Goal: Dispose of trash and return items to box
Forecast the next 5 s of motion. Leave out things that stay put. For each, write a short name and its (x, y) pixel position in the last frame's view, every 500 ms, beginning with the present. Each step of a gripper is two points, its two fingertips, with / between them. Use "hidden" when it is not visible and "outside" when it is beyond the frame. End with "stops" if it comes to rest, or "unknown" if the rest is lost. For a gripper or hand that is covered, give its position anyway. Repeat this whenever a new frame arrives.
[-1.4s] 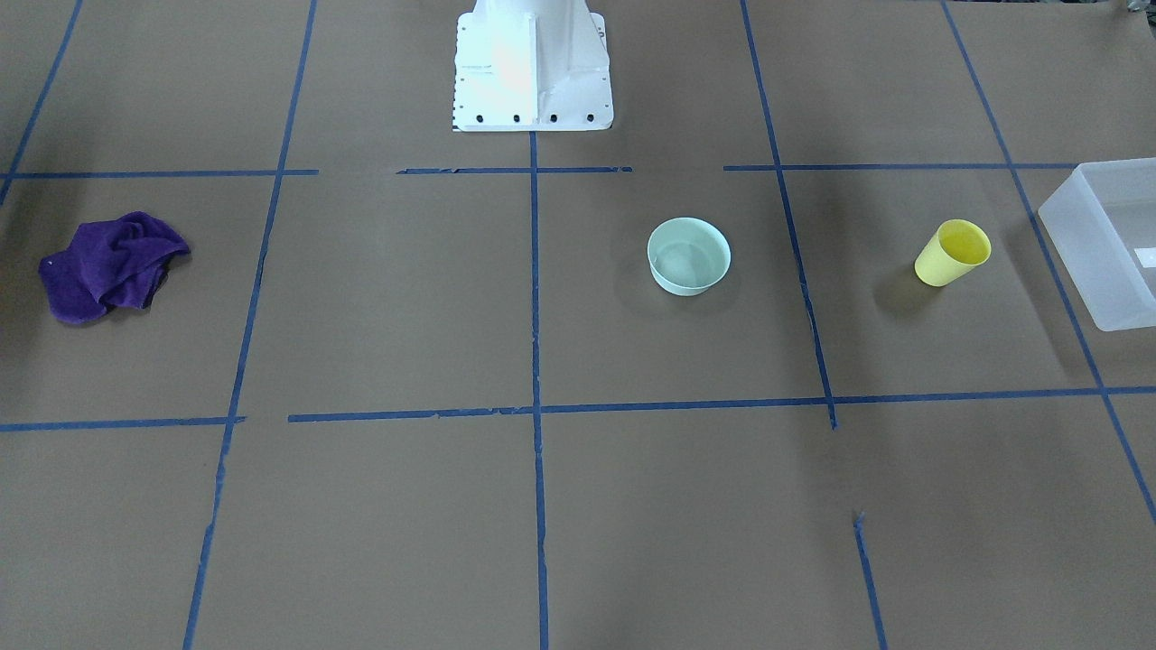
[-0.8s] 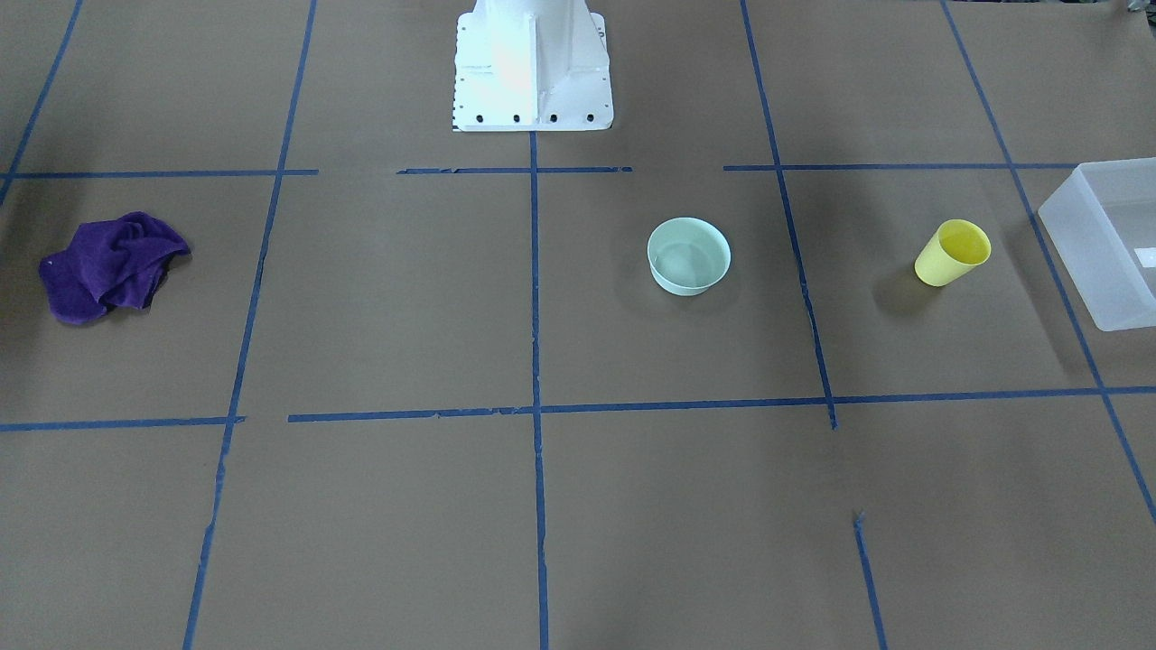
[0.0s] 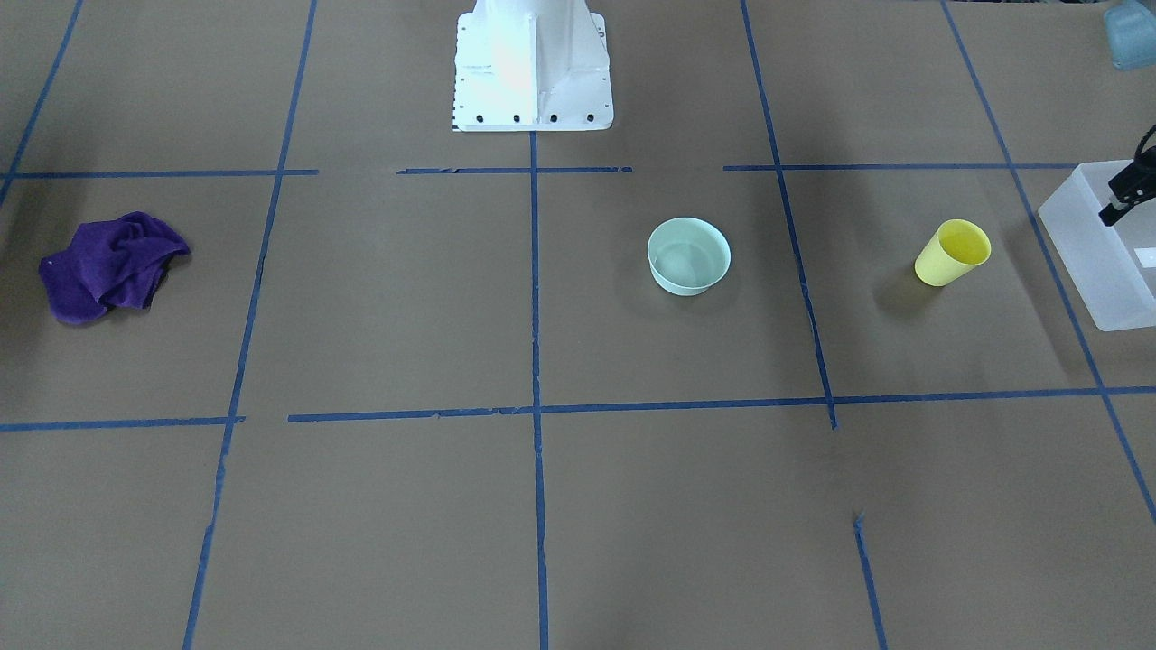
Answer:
yellow cup: (952, 253) (952, 253) (952, 253) (952, 253) (952, 253) (952, 253) (950, 246) (949, 234) (958, 215) (1026, 213) (1095, 211)
robot's left gripper: outside/(1107, 222) (1059, 215)/(1007, 213) (1035, 226)/(984, 225) (1015, 238)/(964, 237) (1007, 242)/(959, 241) (999, 249)/(955, 248) (979, 255)/(972, 255) (971, 233)/(969, 233) (981, 216)/(979, 216) (1027, 209)/(1025, 208) (1123, 209)/(1121, 209)
robot's right gripper: outside outside outside outside outside outside outside outside outside outside (73, 260)/(8, 277)

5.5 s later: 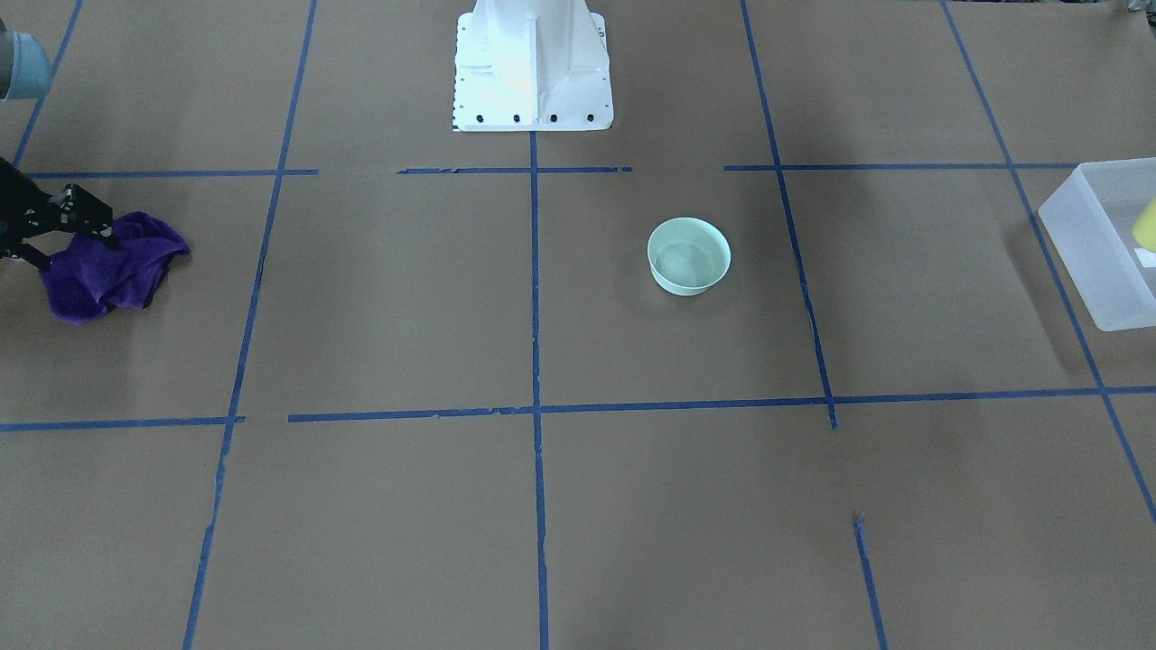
yellow cup: (1151, 224) hidden hidden hidden hidden (1138, 244) stops
purple cloth: (110, 265) (110, 265) (109, 256) (107, 240) hidden hidden hidden hidden hidden hidden hidden
robot's left gripper: outside outside outside outside outside outside outside outside (1106, 229)/(1042, 221) (959, 229)/(906, 220) (898, 228)/(848, 220)
robot's right gripper: (118, 249)/(56, 268) (129, 249)/(81, 263) (112, 249)/(103, 251) (86, 223)/(80, 224) (7, 199)/(0, 200) outside outside outside outside outside outside

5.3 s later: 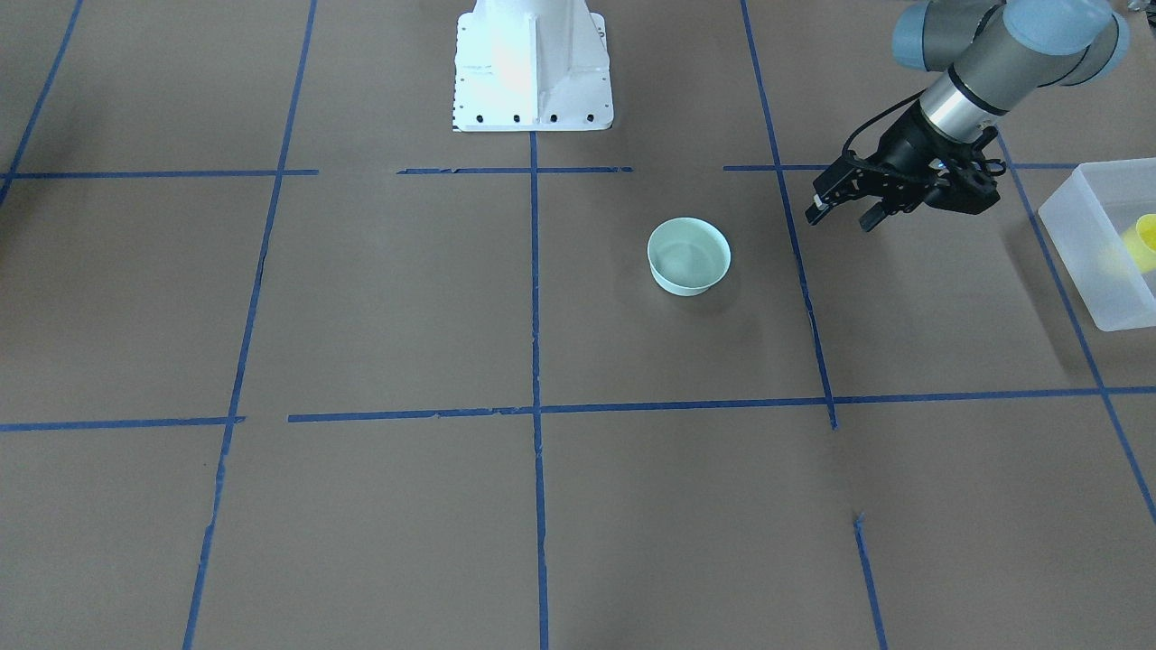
pale green bowl: (688, 256) (688, 256) (688, 256) (688, 256) (688, 256) (687, 256) (699, 258) (744, 265) (799, 274) (869, 287) (968, 298)
robot's left gripper: (859, 228)/(809, 222) (798, 224)/(749, 221) (764, 234)/(711, 237) (748, 241)/(697, 247) (737, 250)/(705, 255) (730, 257)/(715, 259) (720, 253)/(718, 253) (765, 261)/(763, 262) (833, 275)/(831, 275) (910, 289)/(907, 289) (992, 306)/(990, 306)

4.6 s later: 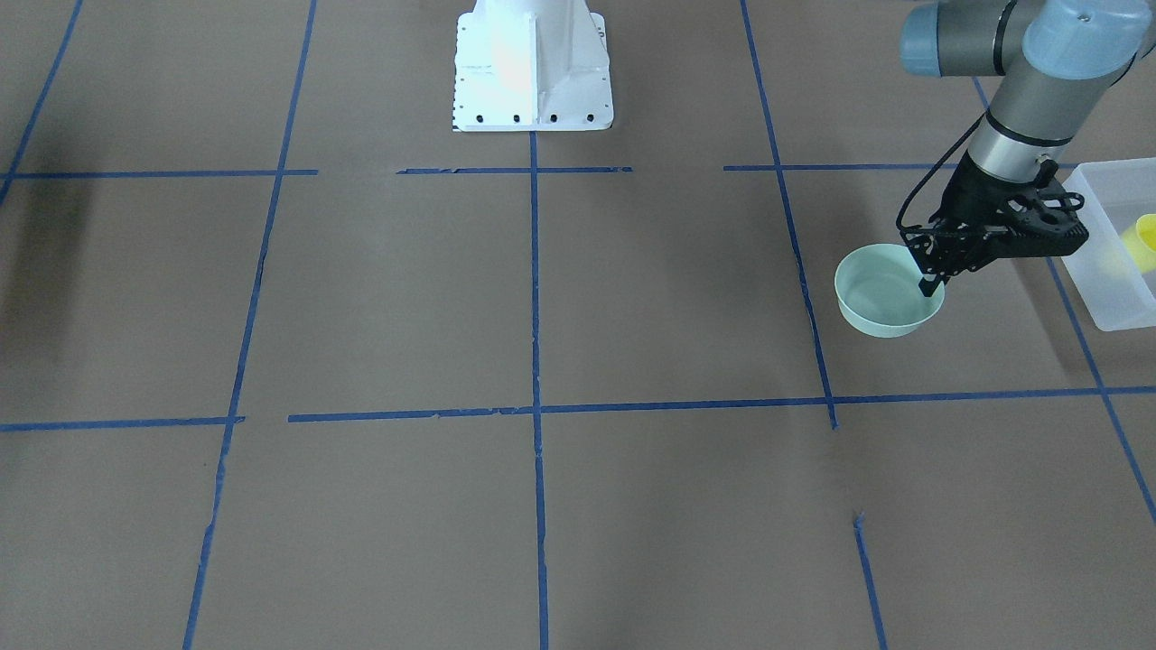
pale green bowl: (889, 291) (999, 301) hidden hidden hidden hidden hidden hidden hidden hidden hidden
robot's left gripper: (927, 293)/(925, 293) (1028, 310)/(1025, 310) outside outside outside outside outside outside outside outside outside

